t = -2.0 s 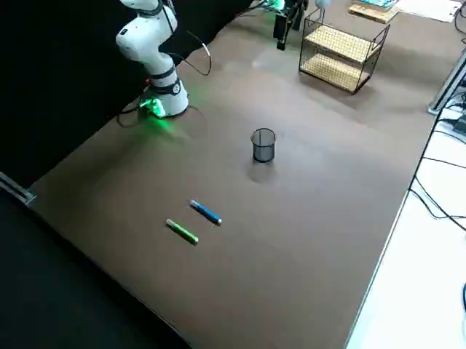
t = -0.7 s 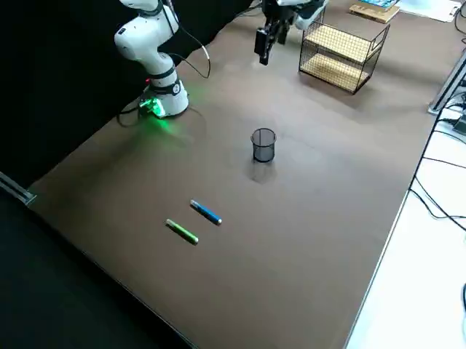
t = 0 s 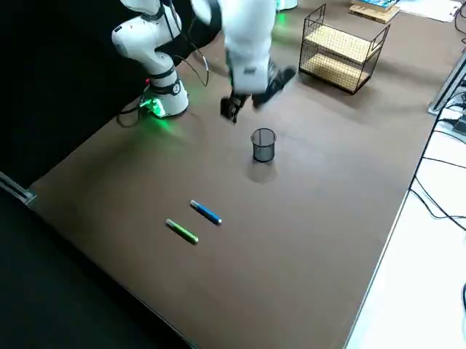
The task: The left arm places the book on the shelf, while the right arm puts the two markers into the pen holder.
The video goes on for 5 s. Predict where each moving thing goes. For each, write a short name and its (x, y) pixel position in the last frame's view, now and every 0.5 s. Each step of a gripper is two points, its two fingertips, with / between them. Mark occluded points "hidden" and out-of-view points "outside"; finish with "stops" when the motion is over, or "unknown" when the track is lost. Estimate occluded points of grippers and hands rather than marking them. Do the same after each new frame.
blue marker: (206, 212) hidden hidden hidden (206, 214) (203, 214) hidden hidden hidden (272, 132) (270, 137)
left gripper: (232, 122)/(254, 103) (220, 160)/(239, 141) (207, 197)/(225, 179) (200, 220)/(213, 206) (204, 217)/(209, 211) (203, 217)/(208, 211) (227, 200)/(232, 194) (244, 176)/(249, 173) (258, 150)/(263, 151) (271, 125)/(277, 130) (269, 129)/(275, 133)

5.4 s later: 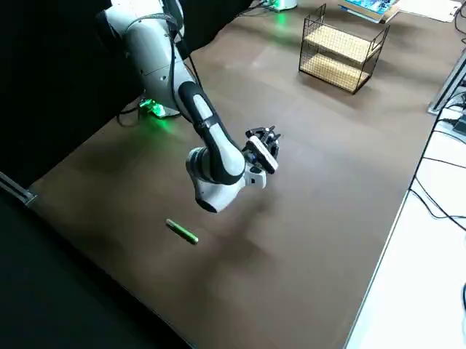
green marker: (182, 231) (182, 231) (182, 231) (182, 231) (182, 231) hidden hidden hidden (199, 220) (226, 185) (252, 149)
blue-covered book: (368, 3) (364, 6) (359, 10) (355, 15) (353, 21) (351, 26) (349, 30) (348, 32) stops
left gripper: (267, 132)/(274, 136) (261, 133)/(273, 139) (256, 134)/(272, 141) (240, 150)/(260, 153) (205, 195)/(228, 182) (188, 218)/(209, 203) (179, 234)/(194, 221) (185, 233)/(194, 224) (198, 222)/(203, 217) (224, 184)/(230, 182) (250, 145)/(257, 147)
right gripper: outside outside outside (369, 4)/(370, 12) (367, 11)/(368, 18) (365, 16)/(366, 23) (363, 20)/(364, 27) (362, 23)/(363, 30) (362, 24)/(365, 31) (369, 22)/(382, 23) (375, 20)/(400, 16)

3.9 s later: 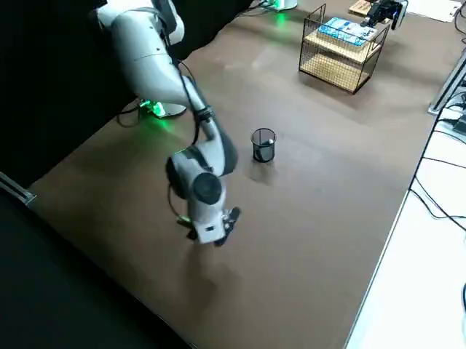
green marker: (196, 225) (222, 189) (248, 154) (269, 127) (268, 136) hidden hidden hidden hidden (264, 147) (264, 147)
left gripper: (194, 228)/(199, 222) (221, 189)/(226, 187) (247, 150)/(253, 152) (268, 121)/(274, 125) (267, 129)/(274, 133) (263, 131)/(274, 137) (258, 132)/(274, 141) (263, 129)/(283, 130) (269, 127)/(293, 116) (271, 116)/(297, 99) (270, 95)/(293, 77)
right gripper: (361, 25)/(363, 32) (368, 23)/(380, 24) (374, 21)/(397, 17) (379, 19)/(411, 11) outside outside outside outside outside outside outside

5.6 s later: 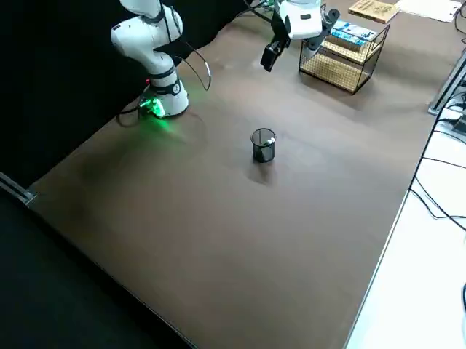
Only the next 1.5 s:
left gripper: (267, 71)/(289, 50) (270, 60)/(290, 40) (272, 49)/(291, 29) (275, 40)/(292, 21)

